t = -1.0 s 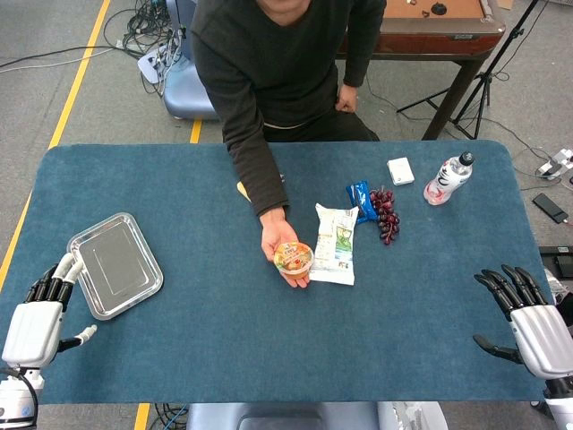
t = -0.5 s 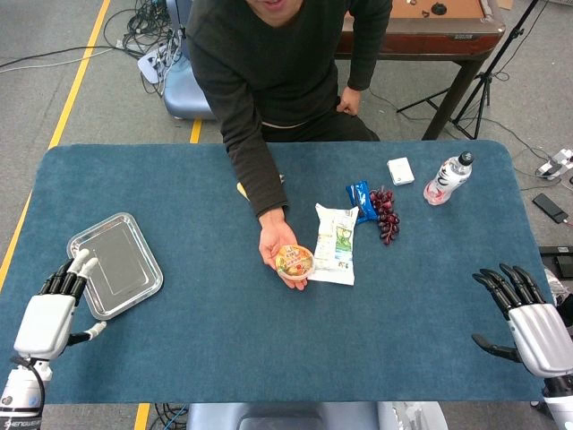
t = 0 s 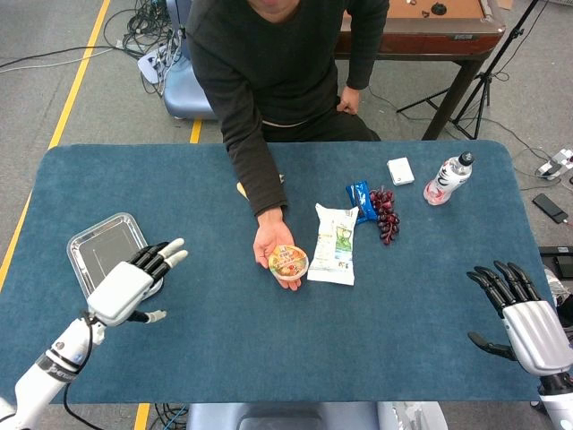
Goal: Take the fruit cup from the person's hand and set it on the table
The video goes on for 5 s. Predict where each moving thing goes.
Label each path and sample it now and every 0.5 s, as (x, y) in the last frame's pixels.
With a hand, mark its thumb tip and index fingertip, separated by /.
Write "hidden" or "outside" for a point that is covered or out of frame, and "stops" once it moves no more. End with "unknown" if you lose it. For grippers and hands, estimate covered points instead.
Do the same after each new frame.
fruit cup with orange printed lid: (288, 263) (288, 263) (288, 264) (289, 264) (289, 265) (285, 266) (271, 261) (220, 253) (216, 256) (218, 259) (213, 265)
left robot hand: (166, 314)/(187, 253) (228, 306)/(269, 257) (254, 295)/(300, 252) (269, 288)/(315, 246) (274, 288)/(314, 249) (279, 287)/(311, 250) (267, 280)/(295, 247) (218, 272)/(241, 236) (218, 274)/(238, 239) (209, 273)/(239, 219) (166, 264)/(172, 203)
right robot hand: (468, 334)/(466, 273) (466, 333)/(465, 272) (472, 333)/(470, 272) (477, 334)/(476, 273) (481, 335)/(481, 274) (484, 335)/(485, 275) (481, 336)/(482, 275) (474, 335)/(473, 274) (480, 337)/(481, 277) (478, 336)/(479, 275) (477, 333)/(477, 272)

